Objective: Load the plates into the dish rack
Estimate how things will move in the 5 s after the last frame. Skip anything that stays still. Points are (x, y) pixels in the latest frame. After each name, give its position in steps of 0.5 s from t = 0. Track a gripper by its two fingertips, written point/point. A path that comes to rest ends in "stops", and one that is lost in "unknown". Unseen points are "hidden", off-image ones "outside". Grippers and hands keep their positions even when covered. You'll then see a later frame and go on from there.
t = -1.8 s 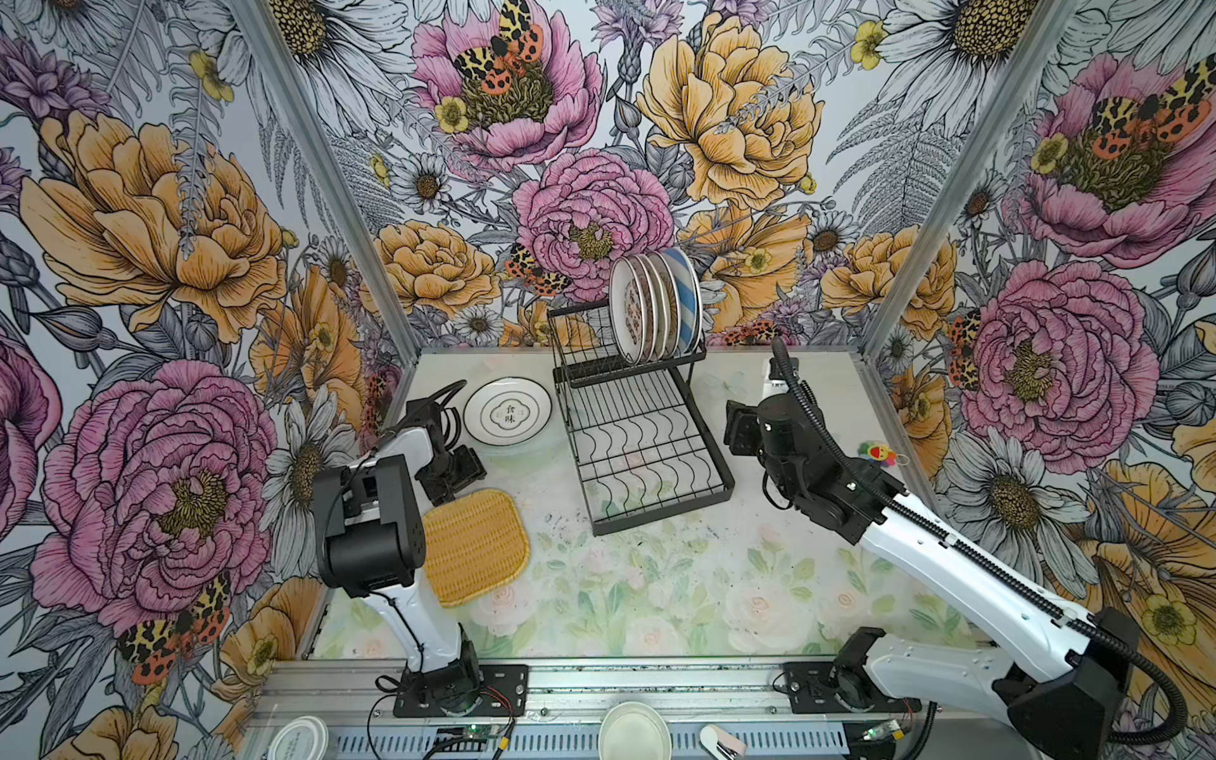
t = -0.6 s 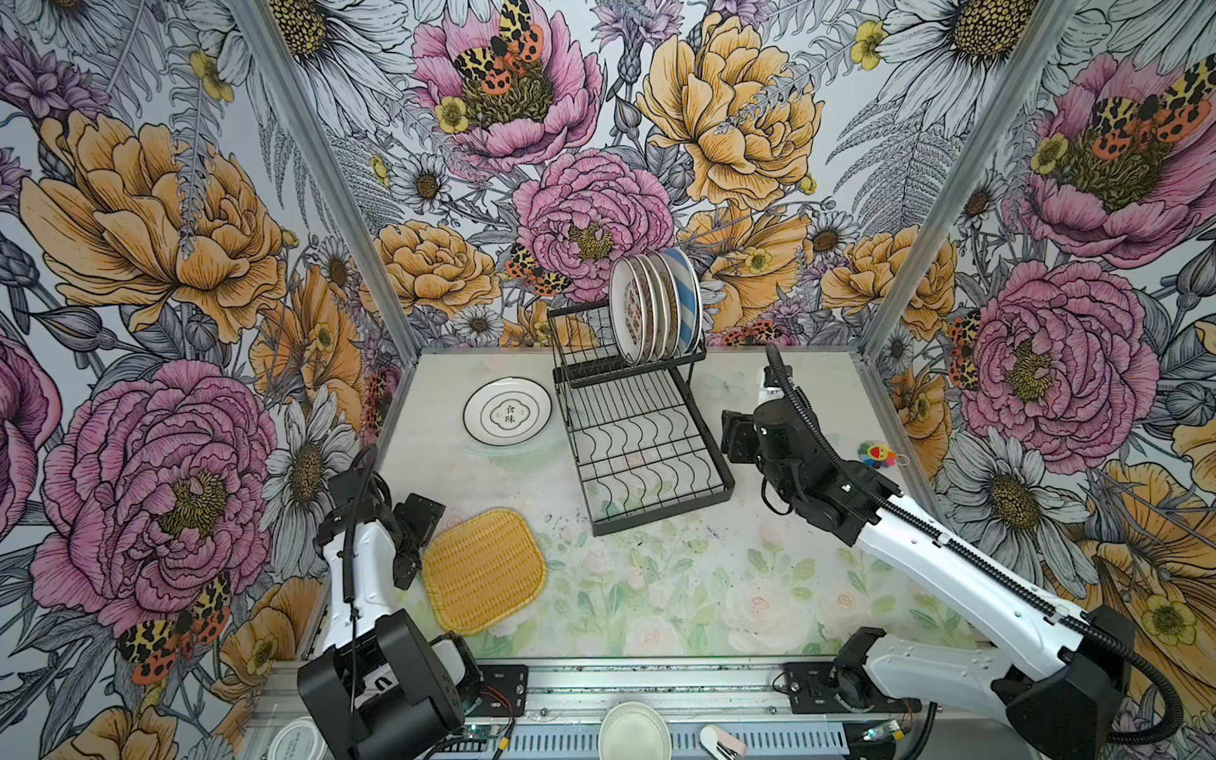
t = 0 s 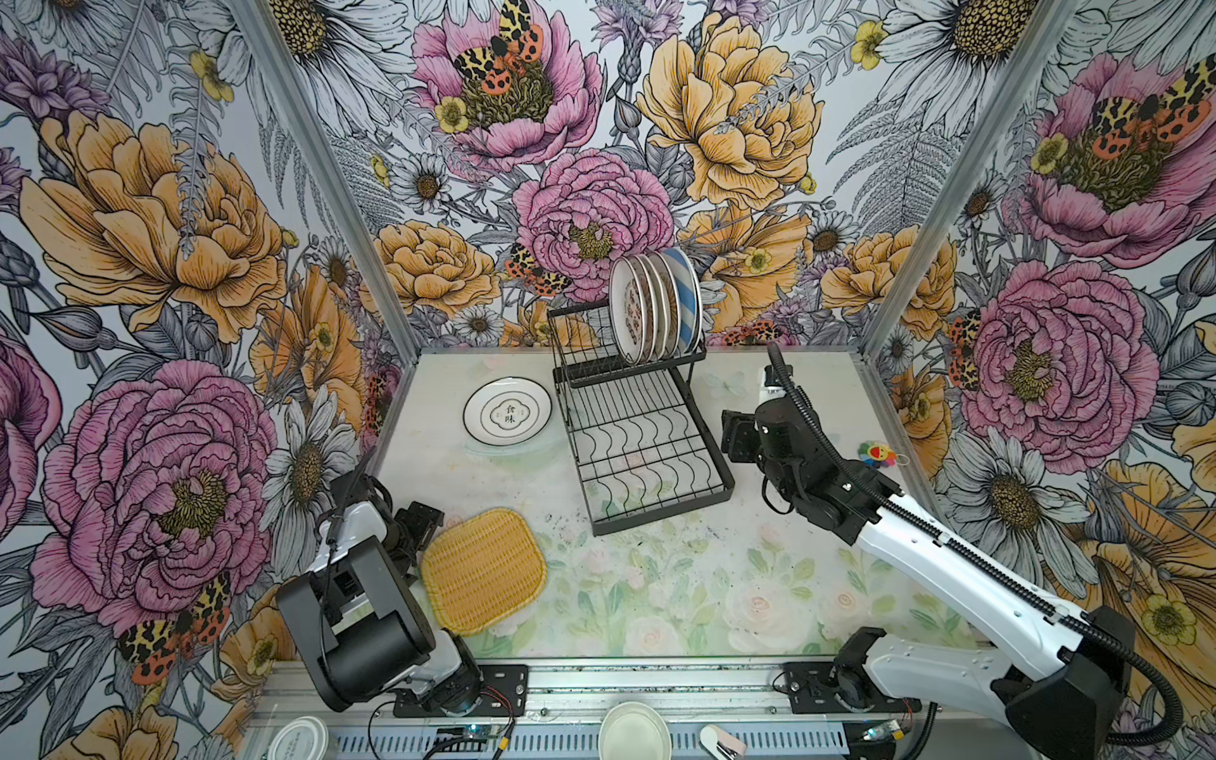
yellow woven square plate: (483, 570) (502, 566) (536, 581) (553, 591) (553, 591) (553, 591) (562, 593) (572, 594) stops
robot's left gripper: (417, 575)/(441, 526) (451, 540)/(481, 501) (487, 548)/(520, 513) (502, 559)/(535, 524) (494, 575)/(534, 539) (497, 583)/(540, 551) (511, 586)/(554, 555) (517, 588)/(560, 560) (521, 591)/(561, 566) stops
robot's right gripper: (725, 413)/(761, 415) (726, 413)/(762, 415) (727, 412)/(765, 414) (728, 416)/(764, 418) (698, 449)/(731, 449) (668, 512)/(699, 510) (634, 554)/(662, 552) (607, 583)/(635, 578) (605, 588)/(634, 586) (597, 593)/(624, 592) (600, 592)/(610, 591)

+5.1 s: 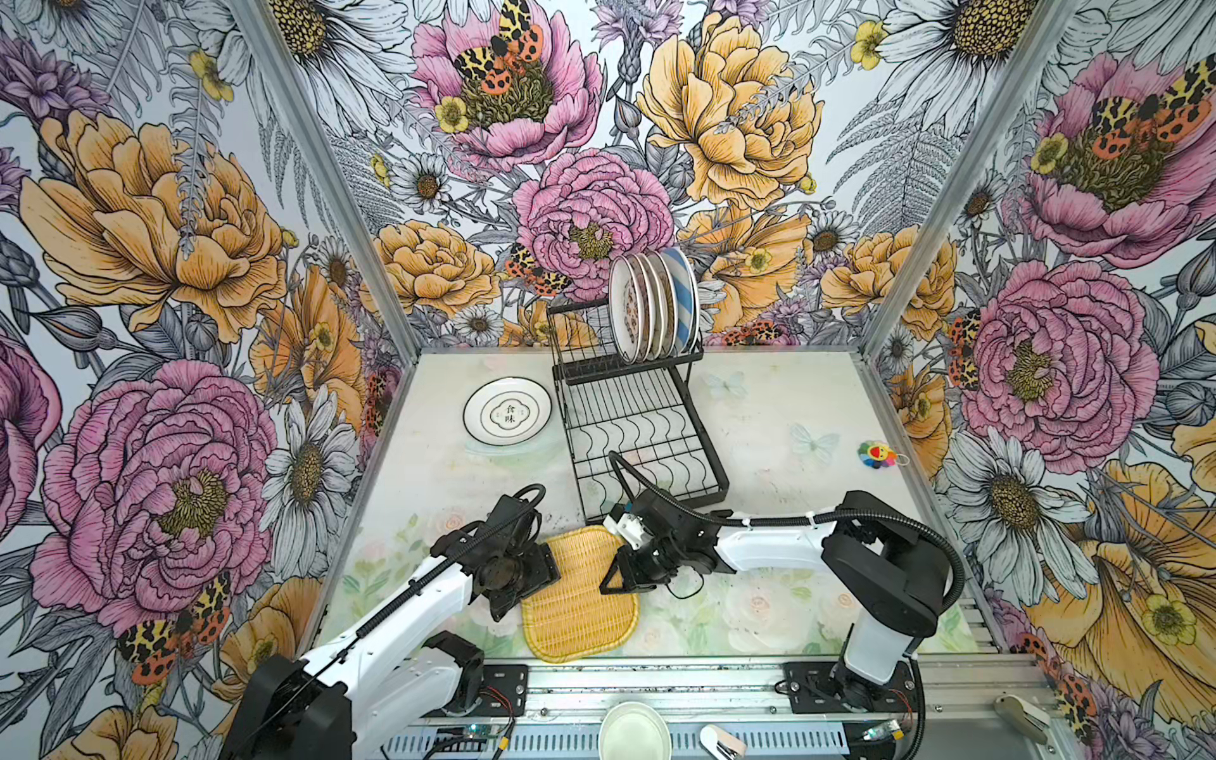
yellow woven square plate: (578, 593) (581, 587) (621, 553) (640, 456) (647, 365) (631, 307) (617, 284) (612, 280) (607, 289) stops
robot's left gripper: (523, 595)/(558, 574) (522, 585)/(563, 558) (512, 566)/(552, 534) (504, 555)/(543, 523) (506, 543)/(544, 512) stops
robot's right gripper: (601, 591)/(608, 591) (606, 583)/(608, 583) (644, 552)/(646, 551) (663, 465)/(666, 465) (671, 374)/(675, 374) (649, 327)/(654, 326) (635, 308)/(639, 308) (629, 303)/(633, 303) stops

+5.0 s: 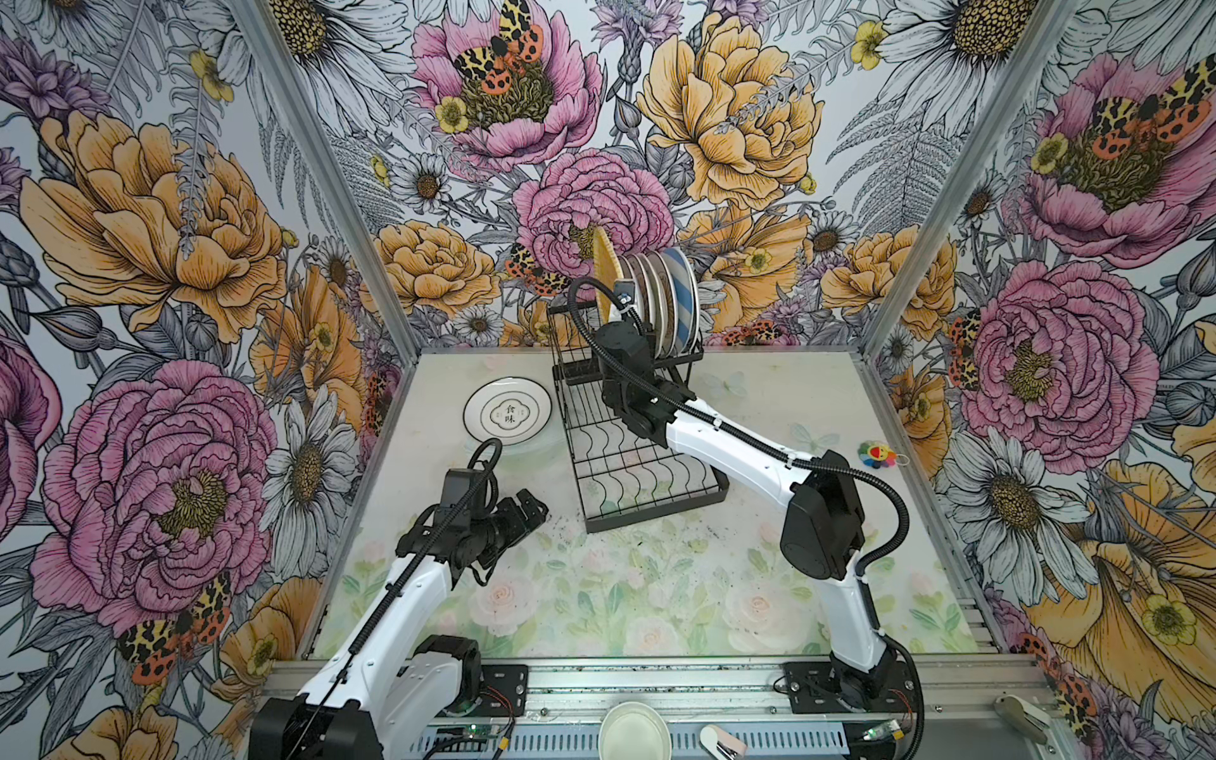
robot's left gripper: (509, 539)/(545, 509) (510, 541)/(546, 511) (510, 541)/(546, 511) (510, 541)/(546, 511) (510, 542)/(547, 511) (510, 542)/(547, 512) (501, 527)/(539, 498) (475, 473)/(507, 445) (469, 402)/(496, 386) (489, 370)/(516, 361) (496, 375)/(523, 368)
robot's right gripper: (624, 310)/(627, 310) (624, 306)/(628, 307) (622, 318)/(625, 319) (620, 320)/(636, 321) (642, 298)/(663, 300) (659, 312)/(683, 314) (678, 357)/(701, 359) (704, 393)/(728, 398) (723, 402)/(747, 408) (732, 411)/(755, 418) (731, 414)/(755, 422)

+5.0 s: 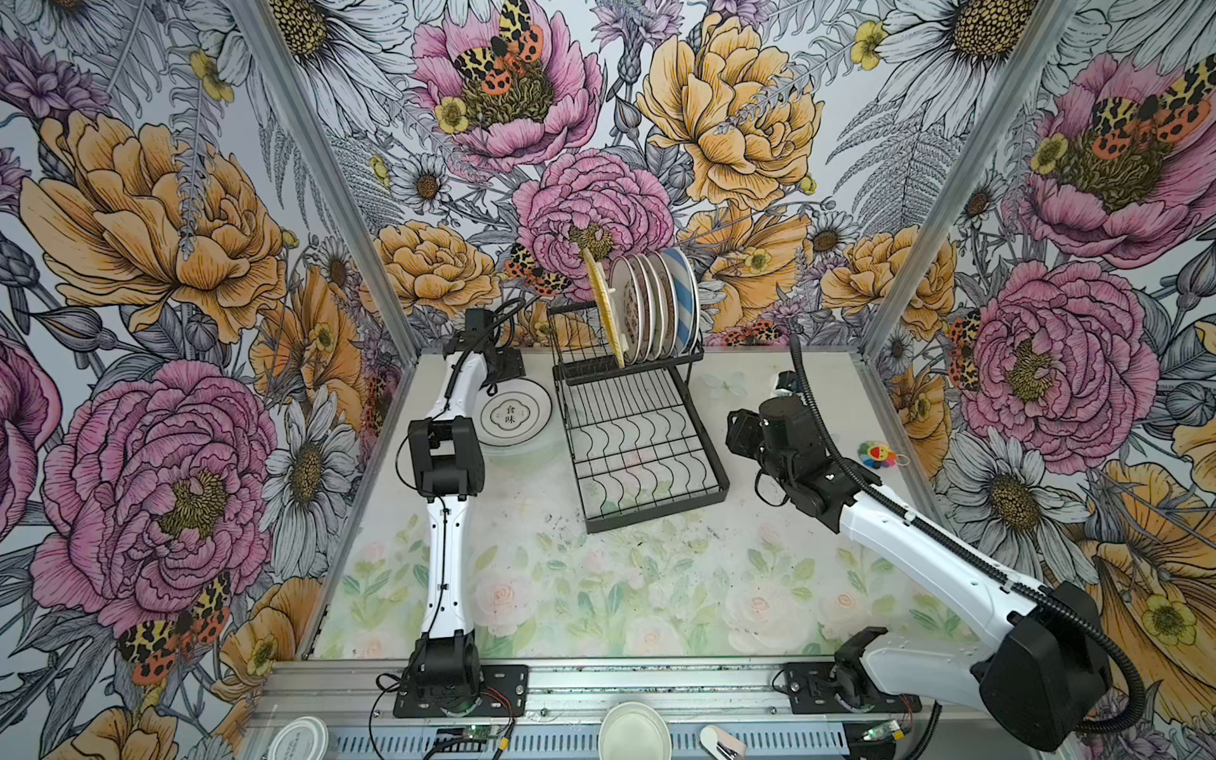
white plate with dark rim and characters: (507, 410) (507, 418) (503, 447) (500, 477) (504, 502) (509, 528) (511, 538) (512, 539) (520, 556) (532, 584) (534, 589)
robot's left gripper: (496, 375)/(523, 368) (509, 381)/(536, 376) (508, 399)/(534, 396) (499, 433)/(527, 429) (492, 473)/(521, 468) (491, 491)/(524, 482) (468, 490)/(503, 467) (495, 487)/(527, 468) (507, 511)/(540, 493) (511, 538)/(547, 517) (475, 559)/(515, 521)
robot's right gripper: (731, 414)/(755, 422) (735, 418)/(758, 426) (737, 416)/(760, 425) (738, 415)/(762, 424) (734, 419)/(757, 427) (727, 422)/(750, 430) (720, 426)/(744, 433) (721, 425)/(744, 432) (718, 426)/(742, 433) (697, 443)/(720, 448) (672, 465)/(694, 468)

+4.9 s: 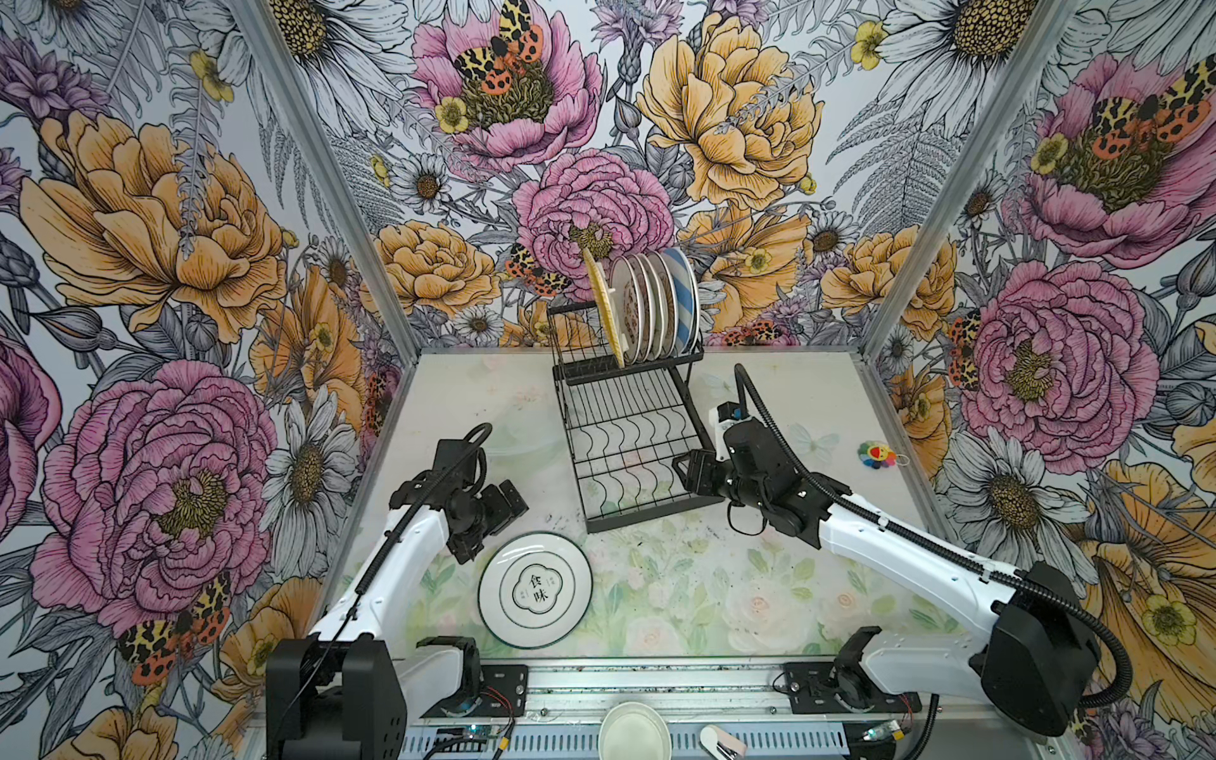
white plate with dark rim and characters: (534, 589) (534, 589) (536, 589) (564, 591) (591, 592) (619, 589) (619, 589) (625, 589) (631, 587) (641, 573) (652, 551)
robot's left gripper: (483, 544)/(523, 509) (463, 575)/(502, 534) (480, 581)/(515, 540) (510, 583)/(549, 548) (536, 590)/(577, 560) (568, 587)/(609, 564) (564, 598)/(596, 584) (575, 595)/(590, 587) (588, 590)/(590, 588) (590, 581)/(592, 580) (602, 552)/(604, 551)
robot's right gripper: (674, 462)/(696, 465) (670, 470)/(692, 472) (670, 471)/(693, 472) (671, 475)/(694, 476) (671, 479)/(694, 480) (670, 481)/(693, 482) (673, 499)/(695, 500) (675, 497)/(696, 499) (676, 496)/(698, 498) (682, 502)/(705, 505) (670, 519)/(689, 522)

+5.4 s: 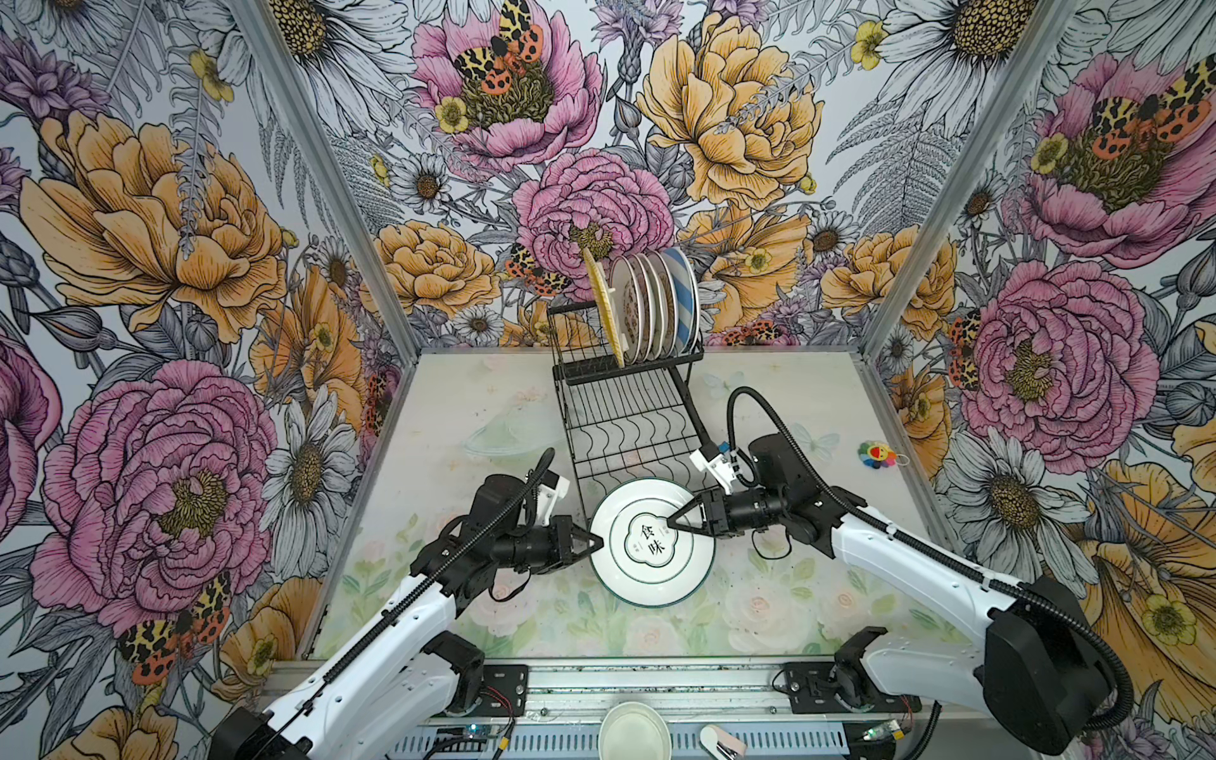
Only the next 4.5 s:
white plate with dark rim and characters: (652, 541) (646, 533) (647, 477) (628, 398) (597, 352) (567, 320) (566, 303) (575, 304) (585, 308) (591, 310)
robot's left gripper: (600, 544)/(602, 543) (600, 536)/(603, 534) (554, 510)/(583, 494) (531, 511)/(567, 491) stops
robot's right gripper: (667, 524)/(675, 525) (668, 520)/(669, 520) (670, 459)/(672, 460) (658, 385)/(662, 384) (620, 330)/(626, 329) (581, 303)/(587, 301) (579, 299)/(584, 298) (592, 296)/(596, 294) (596, 298)/(601, 296) (602, 295)/(607, 293)

